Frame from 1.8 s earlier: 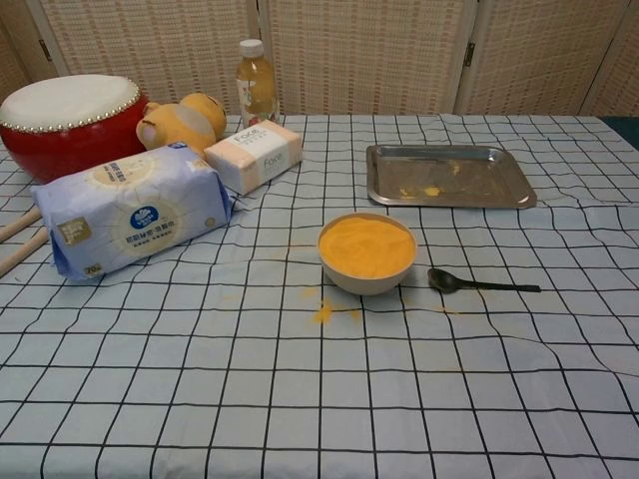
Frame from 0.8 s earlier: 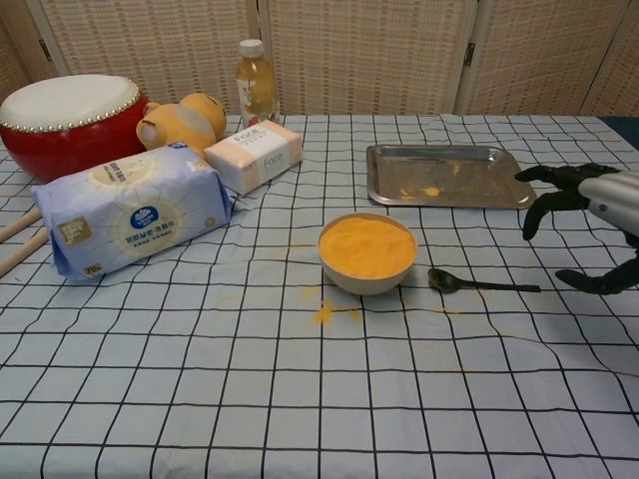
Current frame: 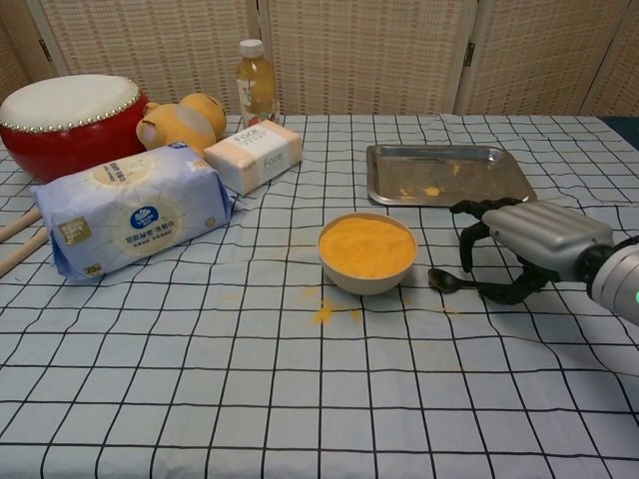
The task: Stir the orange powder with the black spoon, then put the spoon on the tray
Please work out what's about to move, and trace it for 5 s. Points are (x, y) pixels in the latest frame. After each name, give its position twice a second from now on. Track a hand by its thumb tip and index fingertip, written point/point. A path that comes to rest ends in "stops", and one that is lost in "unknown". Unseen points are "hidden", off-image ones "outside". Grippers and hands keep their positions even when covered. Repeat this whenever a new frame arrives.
black spoon: (476, 284) (476, 285) (481, 285) (486, 285) (489, 261) (427, 203) (380, 224) (380, 237) stops
five-fingered robot hand: (479, 289)/(467, 269) (470, 289)/(463, 281) (476, 290)/(469, 283) (481, 291)/(476, 285) (485, 265)/(481, 259) (423, 208)/(419, 202) (379, 228)/(375, 221) (409, 228)/(395, 211) (425, 212)/(410, 198) (425, 209)/(414, 200) (422, 212)/(416, 208)

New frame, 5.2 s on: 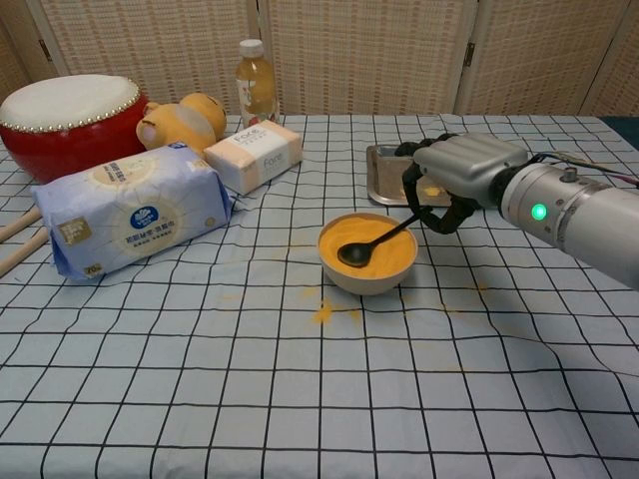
black spoon: (379, 239) (378, 237) (382, 241) (382, 238) (382, 238) (382, 238) (382, 236) (381, 214) (379, 210) (385, 227) (390, 204)
five-fingered robot hand: (421, 214)/(416, 211) (425, 216)/(420, 215) (428, 217)/(424, 215) (431, 215)/(400, 179) (443, 232)/(420, 206) (432, 230)/(421, 215) (429, 225)/(424, 216) (428, 202)/(427, 196) (420, 186)/(417, 181) (429, 205)/(426, 200) (435, 180)/(432, 175)

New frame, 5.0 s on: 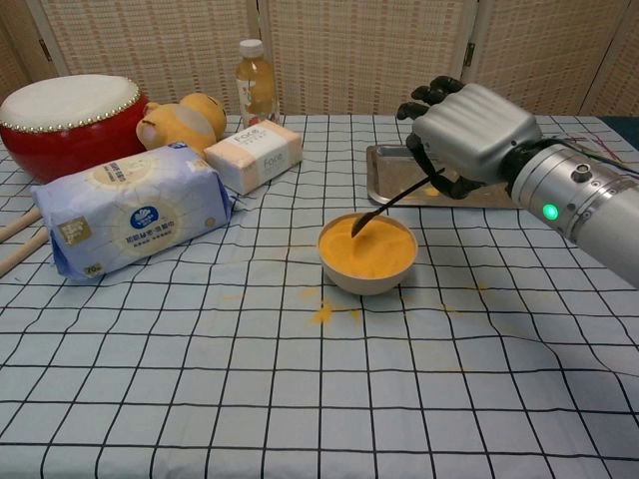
black spoon: (390, 204) (381, 220) (398, 208) (406, 222) (396, 222) (406, 219) (400, 230) (383, 213) (372, 219) (385, 230) (387, 210)
five-fingered robot hand: (435, 180)/(432, 175) (425, 200)/(422, 195) (444, 185)/(441, 180) (450, 198)/(447, 193) (439, 199)/(436, 194) (450, 194)/(447, 189) (441, 207)/(437, 202) (426, 192)/(423, 187) (414, 201)/(411, 196) (429, 211)/(425, 206) (434, 195)/(431, 190)

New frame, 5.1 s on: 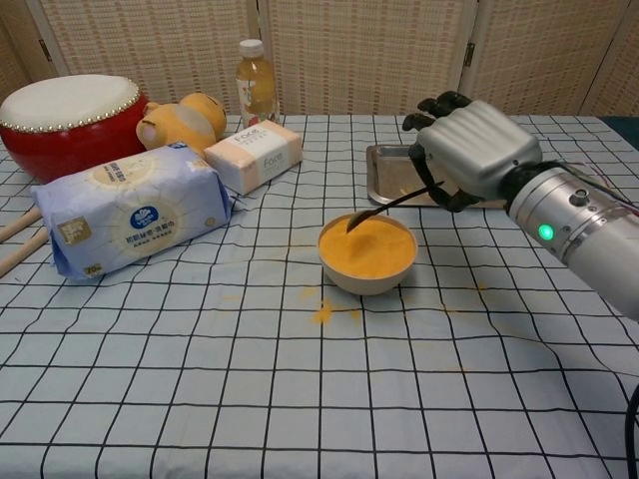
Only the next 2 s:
black spoon: (387, 206) (409, 173) (426, 171) (418, 183) (418, 183)
five-fingered robot hand: (434, 192)/(431, 186) (455, 166)/(452, 160) (474, 164)/(468, 148) (479, 158)/(461, 101) outside

